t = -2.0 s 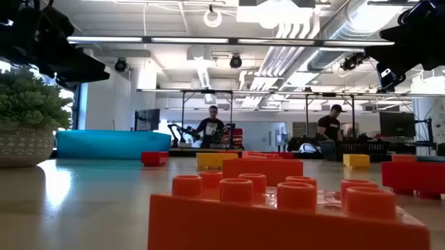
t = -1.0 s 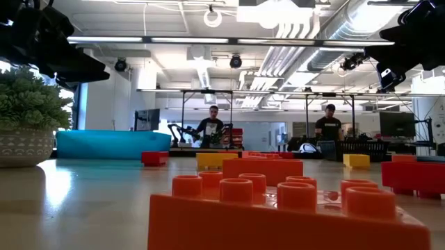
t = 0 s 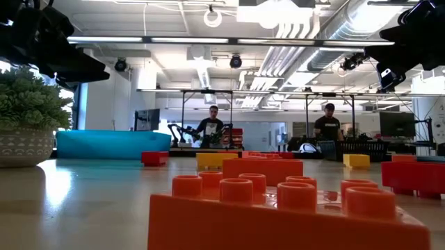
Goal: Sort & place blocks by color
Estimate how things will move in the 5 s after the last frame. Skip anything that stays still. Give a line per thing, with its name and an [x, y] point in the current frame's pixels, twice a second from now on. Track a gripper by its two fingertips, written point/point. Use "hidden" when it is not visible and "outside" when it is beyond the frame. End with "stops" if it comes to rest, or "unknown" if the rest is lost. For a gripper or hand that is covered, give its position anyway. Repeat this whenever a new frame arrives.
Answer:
robot's left gripper: [113, 77]/[110, 71] [113, 77]/[110, 71] [113, 77]/[110, 70] [114, 72]/[110, 64] [113, 31]/[113, 17] [111, 2]/outside outside [153, 5]/outside [164, 70]/[175, 65] [165, 109]/[178, 105] [162, 119]/[176, 115]

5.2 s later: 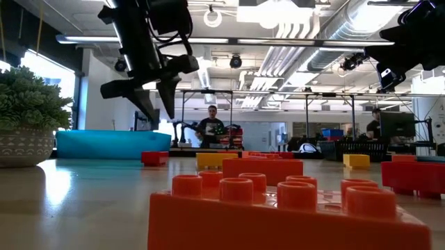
red block: [154, 158] [154, 158] [153, 158] [155, 158] [168, 119] [157, 106] [142, 104] [135, 112] [136, 128] hidden hidden
robot's left gripper: [160, 123]/[174, 119] [150, 137]/[171, 133] [145, 159]/[166, 157] [152, 161]/[160, 161] [168, 123]/[174, 121] [157, 97]/[163, 96] [136, 106]/[142, 106] [131, 114]/[138, 114] [131, 133]/[139, 133] [128, 142]/[139, 142] [133, 138]/[146, 137]
robot's right gripper: [381, 38]/[367, 51] [381, 38]/[367, 51] [380, 39]/[367, 53] [380, 39]/[367, 53] [380, 39]/[367, 53] [380, 39]/[367, 53] [380, 39]/[367, 53] [380, 40]/[366, 53] [379, 40]/[366, 53] [376, 35]/[366, 53] [361, 23]/[355, 41]

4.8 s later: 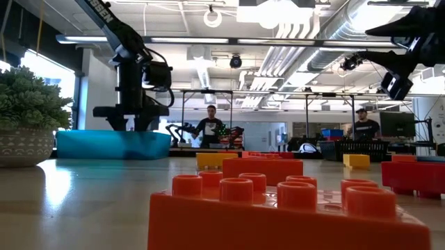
yellow block: [356, 161] [356, 161] [356, 161] [356, 161] [356, 161] [356, 161] [356, 161] [359, 162] [351, 151] [333, 134] [331, 122]
robot's left gripper: [128, 142]/[141, 142] [145, 120]/[157, 119] [162, 88]/[171, 85] [159, 54]/[167, 47] [156, 37]/[162, 29] stops
robot's right gripper: [366, 35]/[359, 52] [359, 13]/[354, 30] [353, 23]/[354, 38] [354, 69]/[365, 80] [352, 115]/[367, 122] [348, 137]/[365, 142] [340, 138]/[362, 143] [343, 158]/[366, 162] [355, 167]/[367, 169] [325, 137]/[334, 141] [309, 107]/[316, 110]

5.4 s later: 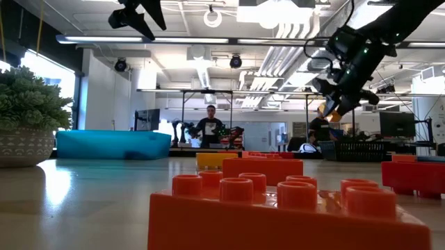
robot's left gripper: [154, 39]/[164, 30] [154, 39]/[164, 30] [154, 39]/[164, 30] [155, 38]/[164, 29] [142, 29]/[148, 18] [131, 12]/outside [119, 14]/outside [80, 17]/outside [8, 39]/outside outside [4, 130]/outside
robot's right gripper: [325, 118]/[331, 119] [337, 140]/[344, 141] [336, 143]/[348, 143] [332, 133]/[345, 133] [312, 104]/[325, 106] [299, 93]/[312, 98] [290, 83]/[304, 91] [291, 80]/[304, 88] stops

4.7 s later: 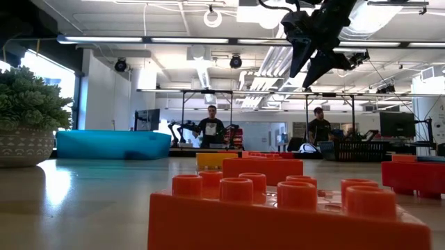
robot's left gripper: outside [8, 144]/outside [0, 158]/outside [5, 172]/outside [5, 175]/outside outside [13, 173]/outside [30, 112]/[20, 110] outside outside outside

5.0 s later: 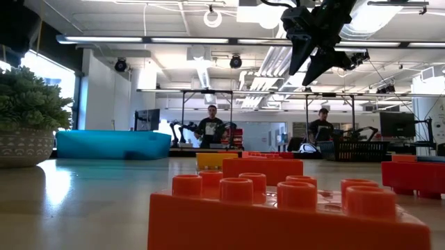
red block: hidden hidden hidden hidden [83, 52] [153, 56] [146, 80] [138, 106] [131, 128] hidden hidden
robot's left gripper: outside outside outside outside [108, 73]/[111, 64] [159, 67]/[163, 63] [152, 85]/[156, 84] [134, 111]/[139, 111] [130, 133]/[136, 134] [126, 139]/[135, 140] [125, 138]/[137, 140]
robot's right gripper: [292, 76]/[303, 86] [291, 75]/[303, 85] [291, 75]/[303, 85] [291, 75]/[303, 85] [283, 71]/[296, 82] [282, 69]/[295, 80] [281, 66]/[296, 77] [281, 69]/[295, 79] [282, 74]/[294, 83] [283, 73]/[293, 82] [270, 65]/[279, 75]

